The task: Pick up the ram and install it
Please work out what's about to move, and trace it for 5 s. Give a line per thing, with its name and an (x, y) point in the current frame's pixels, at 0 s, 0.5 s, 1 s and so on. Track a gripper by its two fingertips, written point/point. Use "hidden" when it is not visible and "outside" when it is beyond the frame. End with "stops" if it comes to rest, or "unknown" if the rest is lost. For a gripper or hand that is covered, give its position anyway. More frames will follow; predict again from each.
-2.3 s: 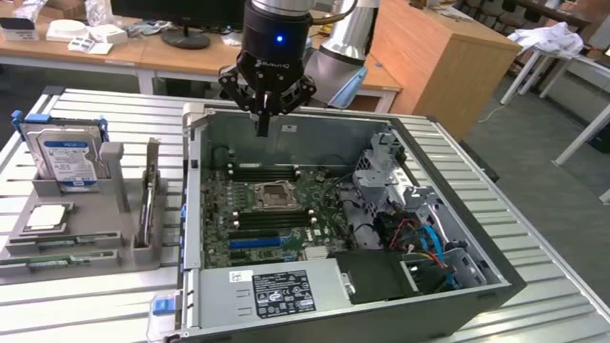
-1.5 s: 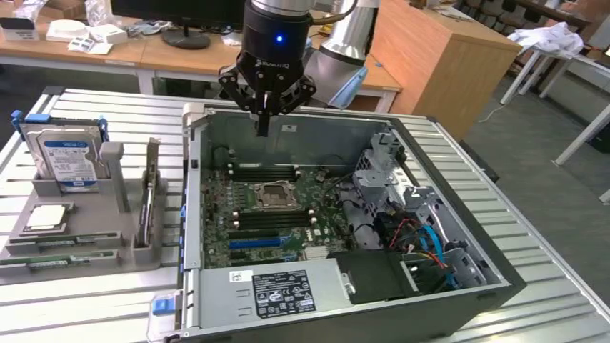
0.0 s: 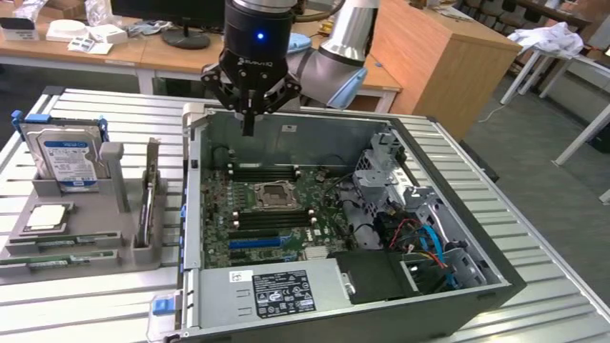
gripper: (247, 132)/(246, 132) (242, 132)/(242, 132) (238, 132)/(237, 132) (233, 131)/(232, 131) (227, 131)/(227, 131) (222, 131)/(221, 131) (215, 131)/(215, 131) (207, 130)/(207, 130) (197, 130)/(196, 130) (188, 130)/(187, 130) (180, 129)/(179, 129)

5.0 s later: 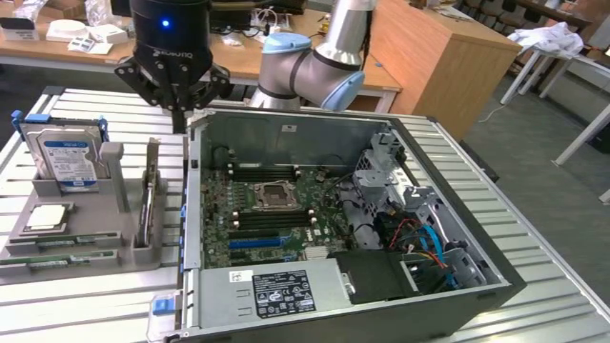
gripper: (180, 129)/(179, 129) (171, 129)/(171, 129) (162, 129)/(162, 129) (152, 128)/(151, 128) (141, 128)/(140, 128) (131, 128)/(131, 128) (120, 128)/(120, 127) (112, 127)/(112, 127) (103, 127)/(102, 127) (94, 127)/(93, 127) (84, 127)/(84, 126)

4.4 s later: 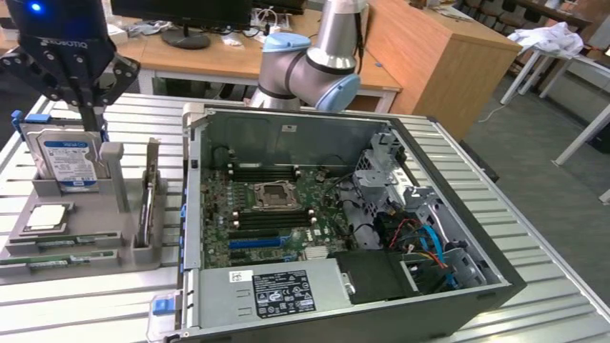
gripper: (96, 127)/(95, 127) (86, 127)/(86, 127) (76, 126)/(75, 126) (65, 126)/(65, 126) (56, 126)/(56, 126) (52, 126)/(51, 126) (52, 126)/(51, 126) (51, 128)/(50, 128) stops

